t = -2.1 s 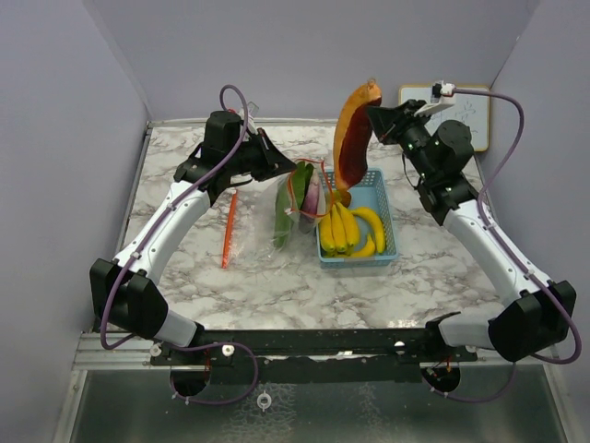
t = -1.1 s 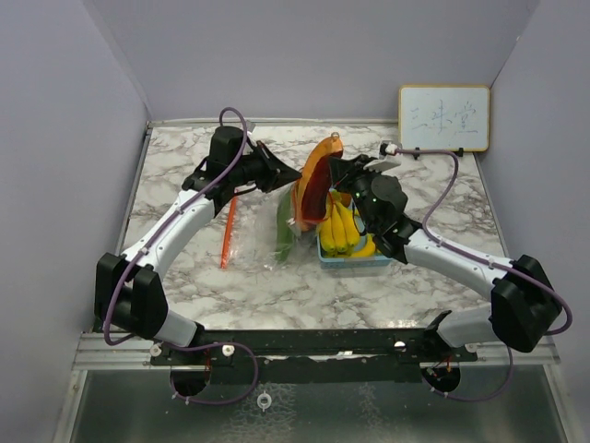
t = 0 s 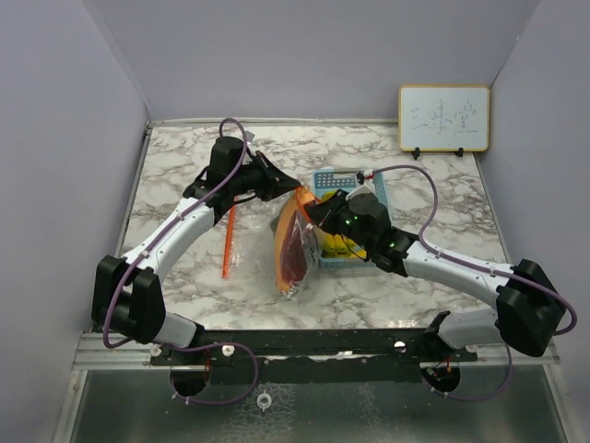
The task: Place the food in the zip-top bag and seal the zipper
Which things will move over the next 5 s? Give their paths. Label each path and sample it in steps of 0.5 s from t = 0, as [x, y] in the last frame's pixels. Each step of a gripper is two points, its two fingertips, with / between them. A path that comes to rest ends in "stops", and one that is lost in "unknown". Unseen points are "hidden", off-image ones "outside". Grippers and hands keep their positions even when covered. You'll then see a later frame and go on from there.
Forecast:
orange and dark red papaya slice: [290, 240] [284, 242] [277, 225] stops
clear zip-top bag with red zipper: [295, 242] [293, 237] [291, 220] stops
bunch of yellow bananas: [338, 225] [338, 225] [338, 225] [338, 225] [338, 225] [339, 227] [339, 227] [341, 228] [351, 228] [351, 224] [351, 223]
small brown kiwi: hidden hidden hidden [341, 197] [340, 196] hidden hidden hidden [352, 185] [338, 169] [324, 184]
green cucumber: [281, 233] [289, 232] [303, 214] [309, 204] stops
purple eggplant: [306, 245] [304, 245] [301, 234] stops
single yellow banana: hidden hidden [373, 226] [373, 226] [373, 226] [373, 225] [372, 224] [374, 227] [384, 237] stops
robot's left gripper: [299, 183]/[299, 183] [301, 182]/[302, 182] [302, 179]/[303, 179] [304, 175]/[304, 175] stops
robot's right gripper: [304, 210]/[306, 211] [288, 216]/[300, 215] [340, 168]/[363, 170] [352, 190]/[370, 192] [335, 190]/[352, 192] [327, 192]/[346, 193] [323, 193]/[342, 193] [322, 197]/[330, 195] [348, 183]/[359, 184] [340, 161]/[350, 159] [308, 189]/[316, 187]

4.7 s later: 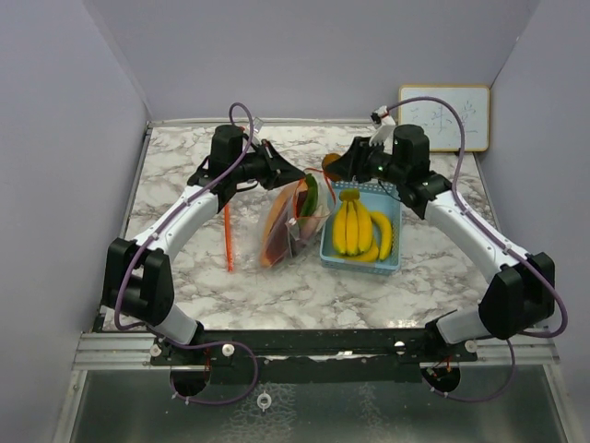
orange and dark red papaya slice: [278, 224] [278, 224] [278, 224] [277, 225] [277, 226] [278, 220] [279, 214] [278, 212] [277, 214] [275, 217] [281, 215]
clear zip-top bag with red zipper: [294, 218] [294, 219] [292, 220] [290, 221] [289, 221] [289, 215] [290, 209] stops
small brown kiwi: [332, 165] [319, 197] [310, 219] [308, 225] [307, 223] [304, 210] [300, 201] [298, 199] [298, 197] [297, 199] [285, 204]
green cucumber: [306, 206] [306, 206] [304, 207] [303, 208] hidden [299, 216] [298, 213] [297, 210] [297, 209] hidden [293, 234]
purple eggplant: [304, 231] [303, 232] [302, 234] [300, 236] [297, 235] [295, 229] [292, 223] [291, 221] [290, 221] [289, 221] [275, 222]
robot's left gripper: [305, 174]/[305, 174] [304, 173]/[305, 173] [305, 175]/[305, 175] [304, 177]/[304, 177] [283, 187]/[301, 175] [247, 180]/[255, 181] [260, 198]/[277, 205] [260, 197]/[275, 203] [275, 191]/[293, 198] [288, 193]/[289, 193] [279, 178]/[279, 178]
robot's right gripper: [328, 167]/[336, 166] [303, 194]/[320, 191] [305, 204]/[321, 195] [289, 220]/[297, 215] [293, 206]/[294, 205] [293, 188]/[294, 188] [283, 175]/[284, 176] [282, 175]/[283, 175] [281, 174]/[282, 174] [284, 175]/[285, 176] [306, 173]/[317, 169]

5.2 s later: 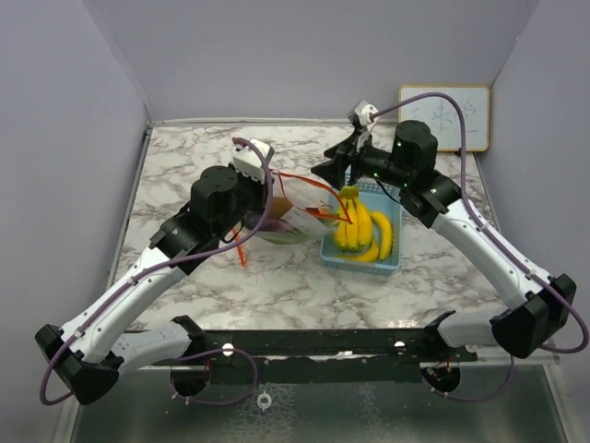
orange and dark red papaya slice: [284, 214] [280, 217] [264, 230] [263, 229] [260, 226] [252, 222] [245, 218] hidden hidden [186, 267] [185, 267]
clear zip-top bag with red zipper: [293, 209] [290, 212] [279, 221] [280, 222] [278, 221] [274, 211] [270, 196] [265, 186] hidden [186, 256] [185, 256]
small brown kiwi: [279, 207] [280, 209] [285, 209] [287, 209] [284, 208] [276, 202] [263, 194] [251, 186] hidden hidden [190, 256]
green cucumber: [293, 234] [291, 233] [281, 236] [282, 237] [280, 235] [276, 231] [274, 216] [275, 200] hidden [197, 268] [195, 268]
purple eggplant: [267, 222] [271, 226] [276, 232] [276, 232] [272, 231] [265, 226] [257, 215] [253, 204] hidden [199, 261] [198, 261]
robot's left gripper: [273, 178]/[273, 179] [275, 187]/[275, 188] [279, 190]/[280, 190] [281, 190]/[281, 190] [279, 187]/[279, 188] [274, 182]/[275, 182] [249, 168]/[249, 168] [207, 168]/[208, 168] [164, 196]/[172, 191] [159, 200]/[197, 181] [152, 195]/[192, 176]
robot's right gripper: [311, 169]/[323, 154] [294, 183]/[295, 165] [284, 184]/[282, 168] [279, 182]/[278, 176] [279, 178]/[279, 175] [290, 170]/[291, 168] [322, 177]/[323, 175] [316, 159]/[326, 147] [263, 191]/[276, 182] [236, 213]/[252, 206] [235, 240]/[251, 233]

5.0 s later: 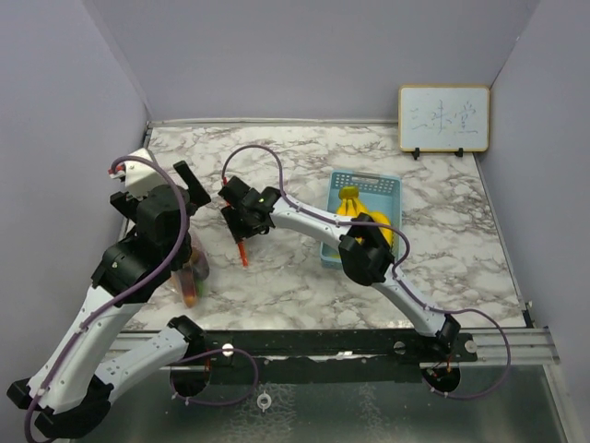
clear zip-top bag with red zipper: [268, 223] [268, 223] [269, 207] [271, 203] [270, 201] [273, 197] [276, 192] [277, 186] [279, 188] [280, 192] [281, 195]
robot's left gripper: [151, 195]/[191, 177] [160, 193]/[189, 181] [206, 203]/[228, 195] [198, 212]/[216, 198] [199, 220]/[216, 207] [194, 221]/[212, 209] [205, 220]/[223, 209] [237, 205]/[252, 193] [254, 192]/[261, 178] [265, 178]/[271, 164] [273, 178]/[275, 173]
robot's right gripper: [238, 239]/[250, 234] [260, 237]/[261, 236] [264, 174]/[266, 174] [243, 214]/[267, 208] [233, 223]/[258, 215] [253, 222]/[257, 220] [273, 213]/[275, 212] [277, 187]/[278, 186] [279, 188]/[280, 187] [277, 192]/[279, 192] [278, 193]/[279, 193]

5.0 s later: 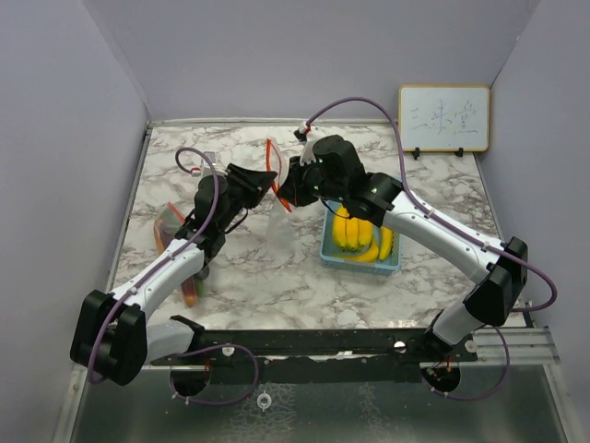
clear zip-top bag with red zipper: [281, 196] [283, 188] [285, 183] [284, 197] [285, 200] [286, 196] [287, 195] [288, 195] [287, 195] [287, 196] [283, 200]
bunch of yellow bananas: [351, 221] [351, 221] [351, 221] [351, 221] [351, 221] [351, 221] [348, 221] [341, 221] [327, 206] [311, 187] [312, 173]
light blue plastic basket: [362, 222] [362, 222] [362, 222] [362, 222] [362, 222] [362, 222] [359, 223] [350, 225] stops
single yellow banana: [383, 234] [383, 234] [383, 234] [383, 234] [383, 234] [383, 234] [379, 234] [369, 236] stops
single yellow banana: [362, 256] [362, 256] [362, 256] [362, 256] [362, 256] [362, 256] [357, 255] [345, 254] [337, 254] [331, 254] [329, 254]
robot's left gripper: [272, 178]/[275, 172] [273, 167]/[273, 167] [251, 181]/[251, 181] [256, 197]/[257, 197] [263, 195]/[264, 195] [268, 194]/[268, 194] [270, 192]/[270, 192] [271, 191]/[272, 191] [272, 192]/[272, 192] [276, 193]/[277, 193] [282, 191]/[283, 191]
robot's right gripper: [278, 193]/[279, 193] [287, 192]/[288, 192] [321, 178]/[323, 178] [317, 196]/[332, 194] [292, 177]/[318, 168] [346, 173]/[376, 167] [346, 206]/[368, 191] [339, 198]/[343, 195] [352, 161]/[359, 157] [319, 144]/[325, 140] [330, 146]/[338, 144]

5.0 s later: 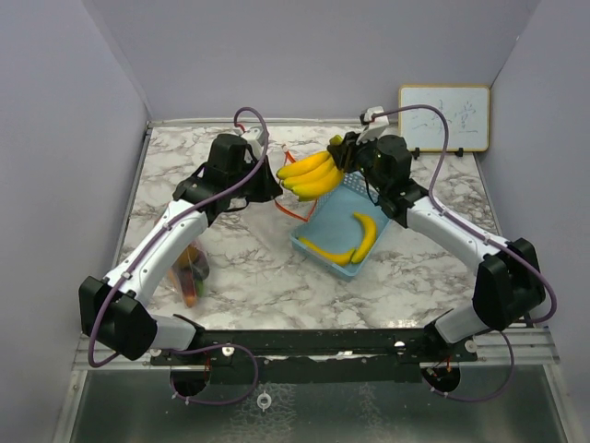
clear zip-top bag with red zipper: [283, 200] [276, 205] [272, 201] [267, 203] [270, 210] [281, 207] [296, 210] [305, 207] [305, 202] [302, 199] [301, 199]
bunch of yellow bananas: [312, 173] [313, 181] [313, 182] [274, 187] [276, 212] [279, 210] [296, 202] [299, 207] [294, 210] [291, 207] [290, 206]
light blue plastic basket: [347, 224] [348, 224] [347, 224] [347, 224] [347, 225] [348, 226] [353, 228] [361, 229] stops
single yellow banana: [366, 237] [366, 237] [366, 237] [366, 237] [367, 237] [369, 238] [376, 240] [384, 242] stops
single yellow banana: [329, 254] [329, 254] [329, 254] [329, 254] [330, 254] [335, 257] [342, 258] [351, 260] stops
robot's left gripper: [282, 191]/[282, 191] [284, 184]/[284, 184] [285, 179]/[286, 179] [293, 182]/[293, 182] [295, 186]/[295, 186] [297, 164]/[297, 164] [288, 204]/[289, 204] [294, 187]/[295, 187] [298, 178]/[299, 178] [294, 169]/[294, 169] [291, 170]/[291, 170]
robot's right gripper: [330, 146]/[337, 144] [331, 154]/[339, 152] [330, 154]/[338, 151] [294, 154]/[303, 152] [286, 164]/[306, 157] [332, 168]/[353, 167] [352, 206]/[378, 201] [349, 214]/[375, 205] [358, 188]/[386, 182] [368, 222]/[394, 218] [380, 232]/[390, 231]

